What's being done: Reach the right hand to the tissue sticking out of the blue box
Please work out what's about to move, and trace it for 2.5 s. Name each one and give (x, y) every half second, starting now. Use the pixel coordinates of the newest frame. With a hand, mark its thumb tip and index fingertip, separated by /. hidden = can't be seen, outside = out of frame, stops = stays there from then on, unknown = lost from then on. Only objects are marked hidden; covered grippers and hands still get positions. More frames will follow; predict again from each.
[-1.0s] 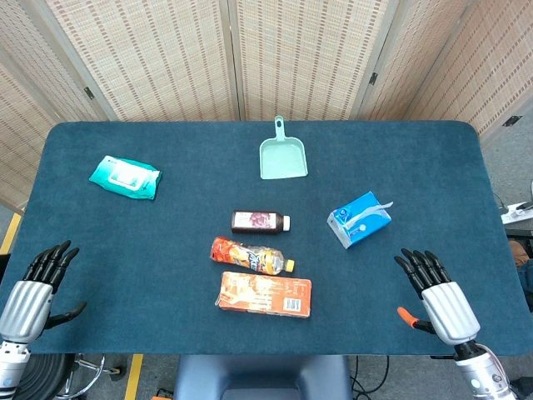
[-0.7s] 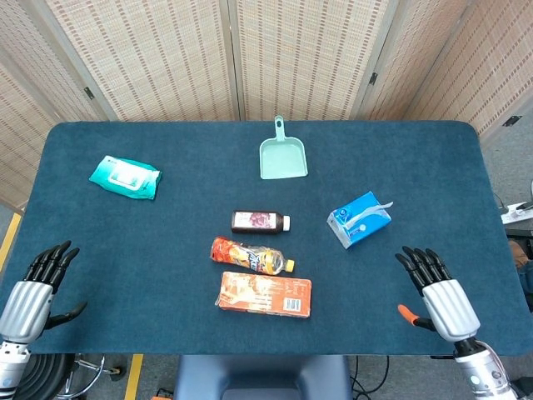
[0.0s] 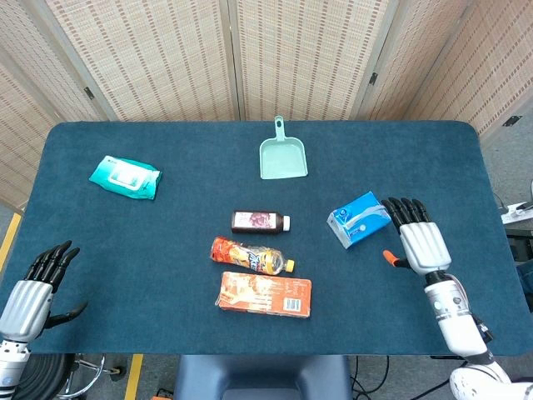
white tissue: (367, 214) (367, 214) (367, 215) (366, 220) (362, 244) (376, 287)
right robot hand: (385, 252)/(382, 201) (360, 232)/(358, 198) (366, 222)/(368, 216) (369, 229)/(372, 223) (378, 268)/(380, 259) (381, 303)/(386, 297)

